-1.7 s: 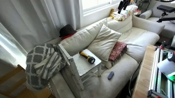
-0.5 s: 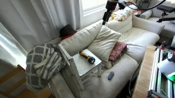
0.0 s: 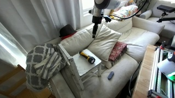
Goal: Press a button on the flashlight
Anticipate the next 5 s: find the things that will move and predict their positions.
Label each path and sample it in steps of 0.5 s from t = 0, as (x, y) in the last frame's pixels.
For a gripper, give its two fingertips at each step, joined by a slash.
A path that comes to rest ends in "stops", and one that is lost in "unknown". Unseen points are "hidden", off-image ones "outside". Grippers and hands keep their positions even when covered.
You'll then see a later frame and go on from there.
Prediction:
gripper: (95, 35)/(94, 38) (94, 35)/(93, 38) (94, 40)/(93, 43) (92, 45)/(91, 49) (91, 50)/(90, 53) (90, 53)/(90, 53) (89, 55)/(89, 55) stops

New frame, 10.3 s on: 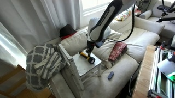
gripper: (89, 56)/(89, 56) (89, 56)/(89, 56) (90, 56)/(90, 56) (89, 55)/(89, 55) (89, 54)/(88, 55) (91, 51)/(88, 54) (91, 47)/(86, 51) (91, 44)/(87, 49) (96, 40)/(93, 45) (104, 34)/(102, 38) (106, 31)/(104, 36)

